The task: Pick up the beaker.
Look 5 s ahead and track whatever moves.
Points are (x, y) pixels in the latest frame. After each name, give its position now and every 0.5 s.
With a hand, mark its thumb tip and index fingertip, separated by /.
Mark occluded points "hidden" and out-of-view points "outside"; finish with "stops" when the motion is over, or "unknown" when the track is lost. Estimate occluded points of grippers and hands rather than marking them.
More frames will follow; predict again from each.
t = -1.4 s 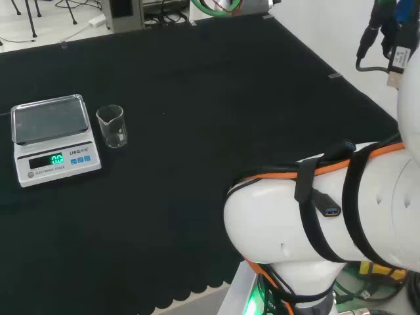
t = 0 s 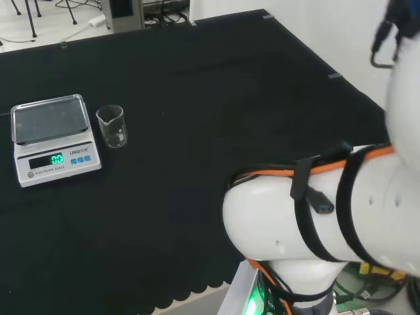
clear glass beaker: (112, 126) (112, 126) (112, 126) (112, 126) (112, 126) (112, 126) (112, 126) (112, 126) (114, 128) (116, 127) (114, 113)
robot hand: outside outside (126, 77)/(139, 26) (106, 94)/(116, 41) (88, 112)/(93, 64) (87, 123)/(88, 79) (93, 134)/(93, 91) (102, 140)/(97, 101) (111, 144)/(102, 111) (108, 142)/(105, 114) (104, 127)/(102, 99)

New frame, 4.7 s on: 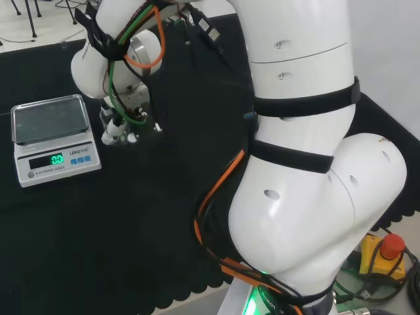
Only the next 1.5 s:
clear glass beaker: (115, 125) (112, 104) (97, 93) (89, 87)
robot hand: (106, 140)/(104, 112) (102, 119)/(101, 91) (87, 108)/(85, 79) (78, 101)/(76, 72)

